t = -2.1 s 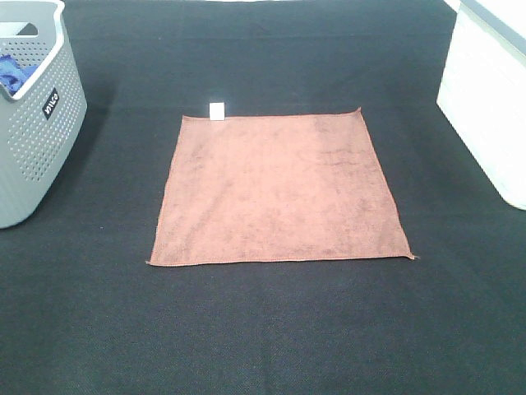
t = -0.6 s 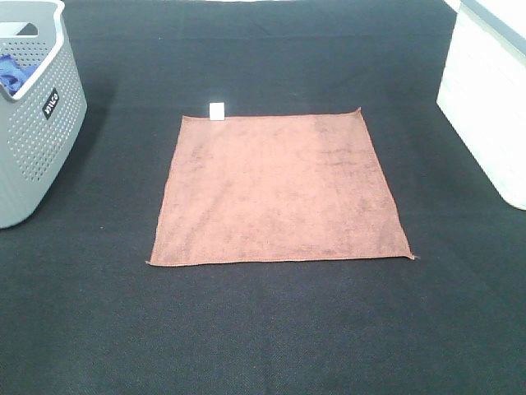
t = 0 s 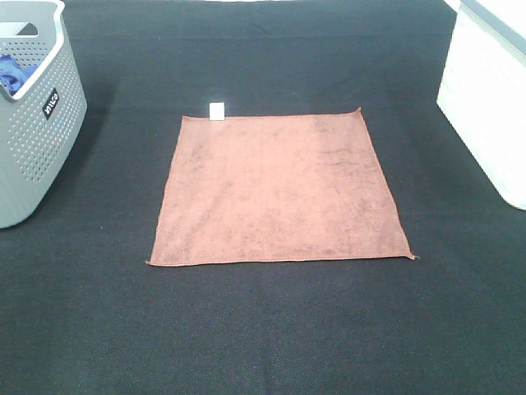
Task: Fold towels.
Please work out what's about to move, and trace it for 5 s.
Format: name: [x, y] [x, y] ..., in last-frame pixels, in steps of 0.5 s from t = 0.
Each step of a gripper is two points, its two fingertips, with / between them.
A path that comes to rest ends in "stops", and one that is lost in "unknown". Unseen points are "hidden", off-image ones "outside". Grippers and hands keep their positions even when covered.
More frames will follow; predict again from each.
left gripper: outside outside outside outside outside outside [95, 146]/[55, 190] [140, 173]/[106, 214] [168, 190]/[137, 225] [185, 205]/[149, 232] [218, 202]/[182, 222]
right gripper: outside outside outside outside outside outside [437, 160]/[499, 182] [398, 185]/[450, 206] [369, 210]/[413, 230] [358, 211]/[399, 232] [346, 200]/[388, 225]

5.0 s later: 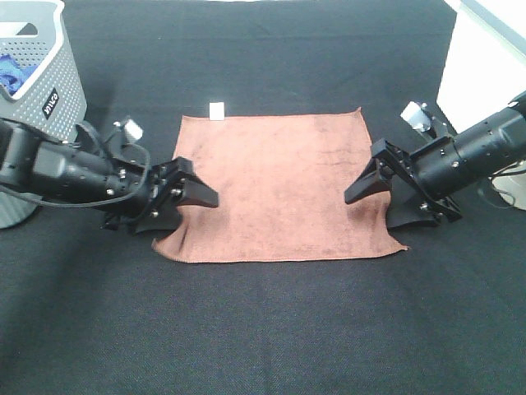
orange towel: [279, 191] [277, 191] [282, 197] [278, 231] [277, 207] [284, 171] [286, 169] [281, 174] [281, 174] [277, 173] [254, 172]
left gripper: [218, 202]/[182, 222] [203, 218]/[196, 223] [186, 236]/[182, 240] [157, 279]/[153, 283] [163, 228]/[159, 232] [177, 150]/[173, 155] [184, 145]/[180, 150] [195, 141]/[160, 155] [199, 156]/[154, 167] [201, 167]/[163, 181] [168, 160]/[146, 169]
right gripper: [346, 200]/[388, 225] [345, 210]/[371, 222] [376, 233]/[381, 236] [396, 279]/[401, 282] [390, 216]/[395, 219] [373, 125]/[378, 128] [368, 130]/[374, 132] [361, 134]/[386, 145] [370, 144]/[402, 157] stops

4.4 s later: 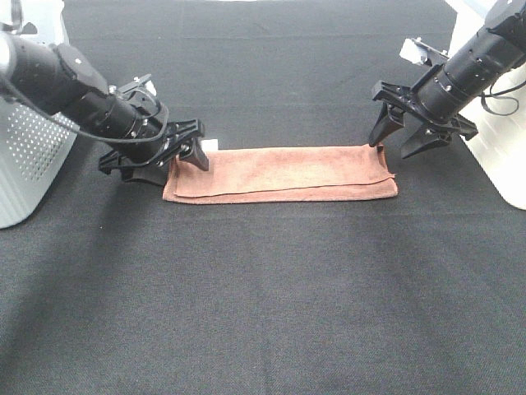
orange towel: [281, 174] [258, 173] [235, 172] [239, 172] [261, 175] [271, 175] [276, 175] [277, 175] [278, 175] [282, 175] [282, 175]
left gripper: [207, 168]/[167, 184] [175, 162]/[149, 172] [143, 156]/[132, 160] [172, 148]/[166, 150] [242, 140]/[236, 142] [286, 123]/[267, 133] [322, 103]/[285, 123] [282, 55]/[245, 80] [251, 31]/[217, 56] [251, 33]/[218, 58] [246, 47]/[213, 66]
right gripper: [371, 145]/[403, 157] [370, 146]/[403, 159] [370, 148]/[403, 160] [369, 148]/[402, 160] [368, 148]/[401, 160] [360, 143]/[391, 158] [350, 137]/[377, 154] [282, 138]/[311, 156] [266, 153]/[294, 168] [295, 155]/[325, 167] [333, 158]/[365, 166]

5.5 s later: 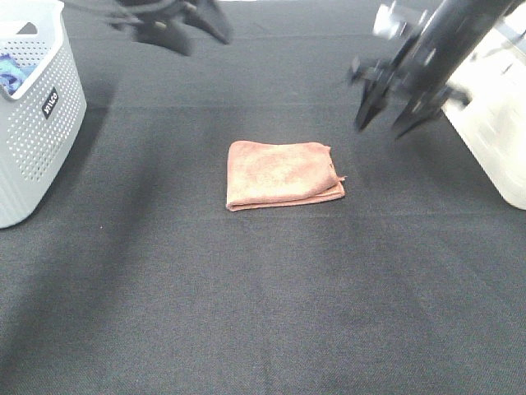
right gripper: [359, 128]/[394, 135] [407, 80]/[454, 83] [488, 63]/[524, 67] outside outside outside outside outside outside outside outside

